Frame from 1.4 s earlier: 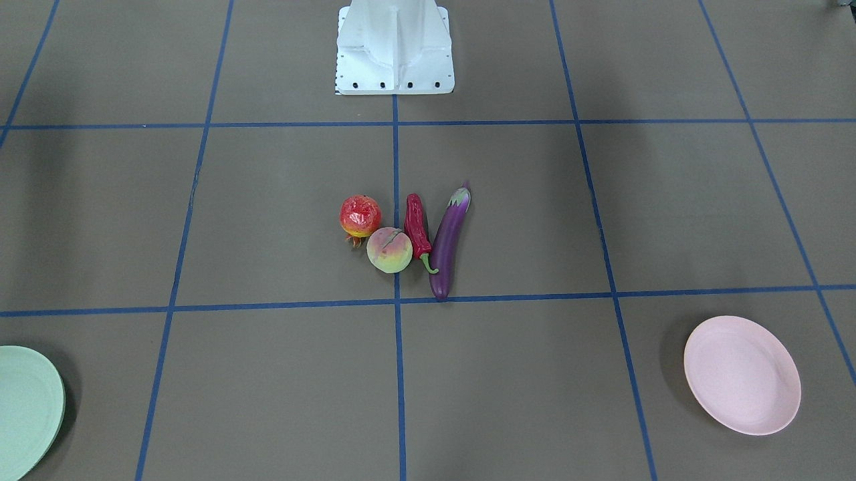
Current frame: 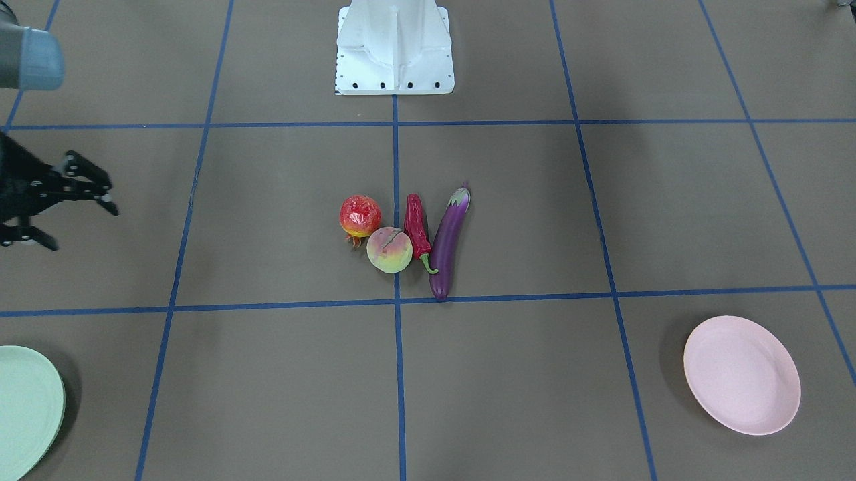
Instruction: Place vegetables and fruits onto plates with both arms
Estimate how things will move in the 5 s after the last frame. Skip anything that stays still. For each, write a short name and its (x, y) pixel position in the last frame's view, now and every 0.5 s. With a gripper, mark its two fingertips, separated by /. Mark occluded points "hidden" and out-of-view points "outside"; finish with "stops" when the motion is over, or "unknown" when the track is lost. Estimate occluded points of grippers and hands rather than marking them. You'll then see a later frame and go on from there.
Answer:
red pomegranate: (360, 218) (360, 218) (360, 218) (344, 224) (275, 250) (184, 296) (96, 345) (38, 376) (6, 400) (16, 413) (26, 426)
robot's right gripper: (204, 209)/(152, 239) (354, 208)/(308, 228) (383, 209)/(340, 224) (375, 209)/(338, 222) (336, 217)/(297, 236) (190, 282)/(145, 312) (44, 368)/outside (5, 383)/outside (60, 378)/outside (270, 313)/(215, 337) (403, 261)/(352, 276)

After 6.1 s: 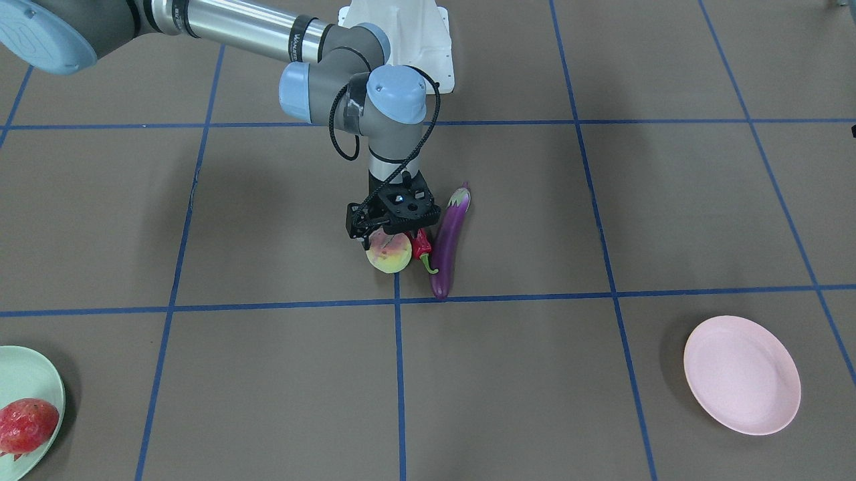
green-pink peach: (389, 250) (379, 261) (205, 316) (24, 373) (6, 380) (9, 381) (13, 382) (15, 381) stops
robot's left gripper: outside/(850, 135) outside/(850, 135) outside/(850, 134) outside/(850, 135) outside/(850, 135) outside/(850, 135) outside/(849, 135) outside/(850, 136) outside/(849, 171) (778, 221)/(723, 206) (596, 225)/(547, 212)
robot's right gripper: (411, 236)/(368, 248) (393, 247)/(356, 257) (280, 287)/(234, 301) (24, 353)/outside outside outside outside outside outside stops

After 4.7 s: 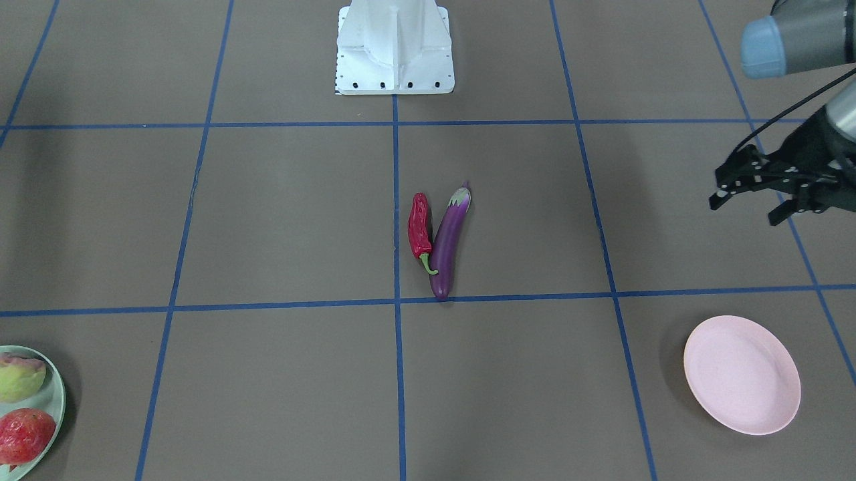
purple eggplant: (448, 242) (448, 242) (448, 242) (448, 242) (448, 242) (473, 259) (502, 279) (536, 301) (632, 345) (728, 390) (766, 406)
robot's left gripper: (709, 225)/(657, 209) (554, 225)/(505, 215) (497, 214)/(452, 203) (475, 215)/(433, 205) (465, 217)/(442, 211) (467, 219)/(445, 214) (473, 222)/(456, 219) (564, 267)/(545, 264) (708, 339)/(688, 336) (776, 359)/(752, 353) (791, 362)/(732, 345)

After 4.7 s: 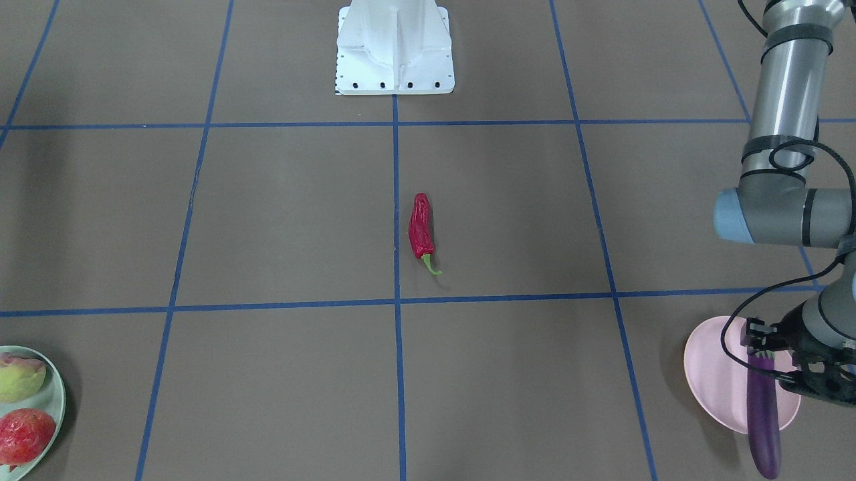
red chili pepper: (421, 231) (421, 231) (421, 231) (421, 231) (428, 236) (464, 262) (501, 288) (563, 312) (633, 335) (704, 359) (729, 367)
robot's left gripper: (787, 360)/(749, 350) (770, 359)/(711, 344) (597, 315)/(545, 308) (461, 259)/(413, 257) (426, 237)/(389, 237) (422, 246)/(407, 246) (479, 281)/(462, 280) (633, 336)/(614, 333) (744, 363)/(720, 359) (779, 368)/(720, 355) (824, 327)/(768, 312)

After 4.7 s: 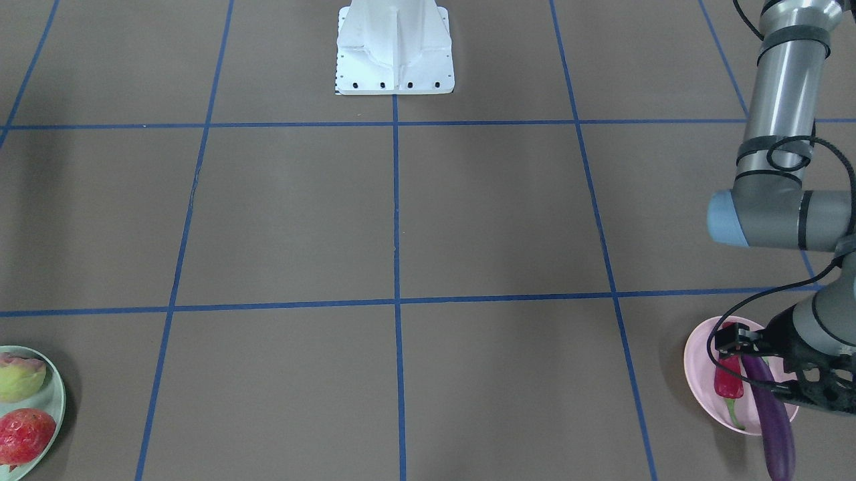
robot's left gripper: (785, 362)/(726, 349) outside/(801, 287) outside outside outside outside outside stops

